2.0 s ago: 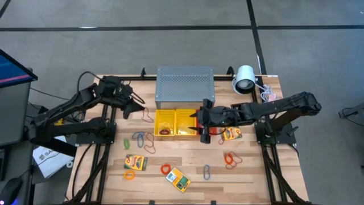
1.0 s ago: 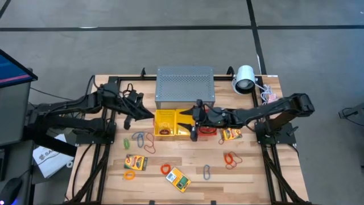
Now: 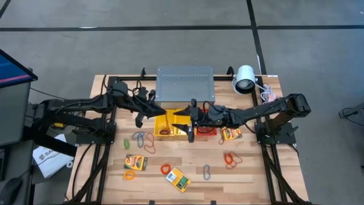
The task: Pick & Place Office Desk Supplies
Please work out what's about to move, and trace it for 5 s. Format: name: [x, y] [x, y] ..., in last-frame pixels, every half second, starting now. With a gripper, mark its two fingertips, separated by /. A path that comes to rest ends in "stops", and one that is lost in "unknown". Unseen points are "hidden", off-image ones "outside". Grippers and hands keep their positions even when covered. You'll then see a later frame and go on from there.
red rubber band: [167, 121] [167, 122] [168, 121] [169, 122] [169, 123] [169, 128] [172, 126] [196, 120] [204, 122] [203, 126] [203, 128]
robot's left gripper: [167, 113]/[167, 113] [169, 113]/[169, 113] [169, 114]/[169, 114] [169, 115]/[169, 115] [169, 114]/[169, 114] [166, 109]/[163, 114] [160, 105]/[156, 114] [159, 109]/[155, 117] [159, 111]/[156, 119] stops
robot's right gripper: [172, 124]/[173, 114] [170, 125]/[171, 115] [167, 125]/[167, 115] [166, 123]/[166, 120] [166, 121]/[166, 121] [166, 122]/[166, 122] [172, 119]/[172, 119] [192, 110]/[192, 110] [205, 111]/[205, 111] [206, 118]/[206, 118] [206, 124]/[206, 124]

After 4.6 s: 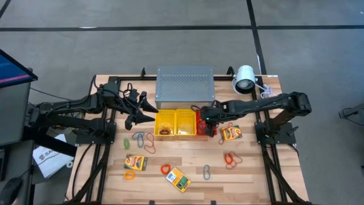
robot's left gripper: [159, 112]/[156, 119] [159, 112]/[156, 119] [159, 112]/[156, 119] [159, 112]/[156, 119] [158, 115]/[155, 122] [150, 131]/[145, 139] [144, 142]/[139, 149] [150, 160]/[145, 167] [154, 159]/[150, 167] [154, 158]/[150, 166] [158, 165]/[155, 172]
robot's right gripper: [206, 120]/[206, 120] [207, 124]/[207, 124] [206, 125]/[207, 123] [204, 126]/[206, 120] [199, 121]/[201, 114] [203, 143]/[202, 135] [203, 158]/[202, 149] [197, 164]/[196, 155] [194, 156]/[193, 148] [192, 154]/[191, 146] [191, 155]/[190, 147]

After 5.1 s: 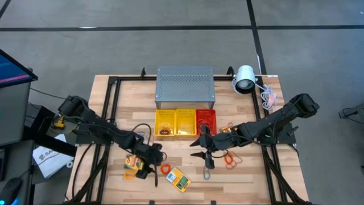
red-orange coil hair tie: [166, 169] [166, 169] [166, 169] hidden hidden hidden hidden hidden [165, 157] stops
robot's left gripper: [159, 167]/[156, 174] [164, 170]/[159, 178] [164, 172]/[160, 179] [164, 172]/[160, 179] [164, 172]/[160, 178] [163, 170]/[160, 174] [162, 171]/[161, 172] [161, 167]/[160, 168] [163, 162]/[163, 163] stops
robot's right gripper: [190, 155]/[190, 147] [191, 155]/[190, 147] [191, 156]/[190, 147] [192, 159]/[192, 151] [192, 159]/[191, 150] [192, 159]/[192, 151] [192, 159]/[192, 151] [192, 159]/[192, 151] [191, 160]/[190, 151] [186, 155]/[186, 145] [173, 151]/[173, 142]

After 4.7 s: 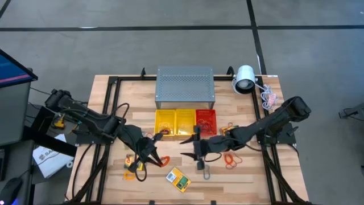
red-orange coil hair tie: [164, 161] [166, 157] [169, 153] [170, 152] [171, 151] [171, 150] [172, 150] [167, 131] [164, 122] hidden hidden
robot's left gripper: [162, 165]/[162, 165] [164, 162]/[163, 163] [167, 157]/[167, 157] [168, 157]/[168, 158] [171, 154]/[170, 154] [172, 149]/[170, 152] [173, 143]/[168, 151] [163, 129]/[160, 137] [162, 128]/[160, 135] [159, 137]/[156, 144] [157, 139]/[154, 147]
robot's right gripper: [181, 153]/[180, 144] [172, 149]/[171, 141] [173, 156]/[171, 147] [172, 155]/[170, 146] [171, 152]/[171, 151] [172, 151]/[172, 150] [173, 149]/[173, 149] [171, 131]/[171, 131] [164, 122]/[164, 122] stops

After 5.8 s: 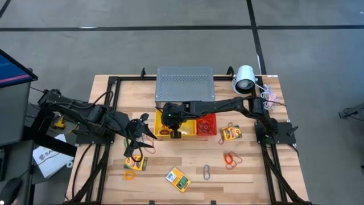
robot's left gripper: [157, 139]/[154, 147] [157, 139]/[154, 146] [157, 139]/[154, 146] [157, 139]/[154, 146] [157, 139]/[154, 146] [158, 139]/[155, 147] [145, 135]/[142, 143] [143, 151]/[138, 157] [149, 162]/[145, 168] [156, 168]/[153, 174] [164, 181]/[161, 187]
robot's right gripper: [166, 125]/[166, 125] [166, 127]/[166, 126] [166, 131]/[165, 126] [163, 136]/[162, 129] [166, 146]/[163, 139] [177, 146]/[174, 139] [197, 147]/[195, 140] [203, 141]/[203, 135] [194, 150]/[194, 145] [195, 165]/[195, 160] [192, 172]/[192, 167]

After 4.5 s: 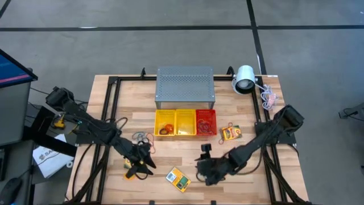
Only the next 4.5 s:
yellow crayon box with barcode: [178, 179] [178, 179] [178, 179] [178, 179] [180, 180] [180, 165] stops
robot's left gripper: [156, 168]/[153, 174] [164, 181]/[161, 187] [170, 176]/[167, 183] [172, 182]/[168, 188] [174, 178]/[171, 184] [173, 163]/[172, 169] [174, 161]/[172, 168] [177, 163]/[175, 169] [176, 164]/[175, 170] [176, 166]/[174, 172]
robot's right gripper: [195, 165]/[195, 160] [192, 172]/[192, 167] [189, 170]/[189, 165] [190, 166]/[190, 160] [190, 166]/[190, 160] [191, 168]/[191, 162] [193, 169]/[193, 164] [189, 171]/[189, 167] stops

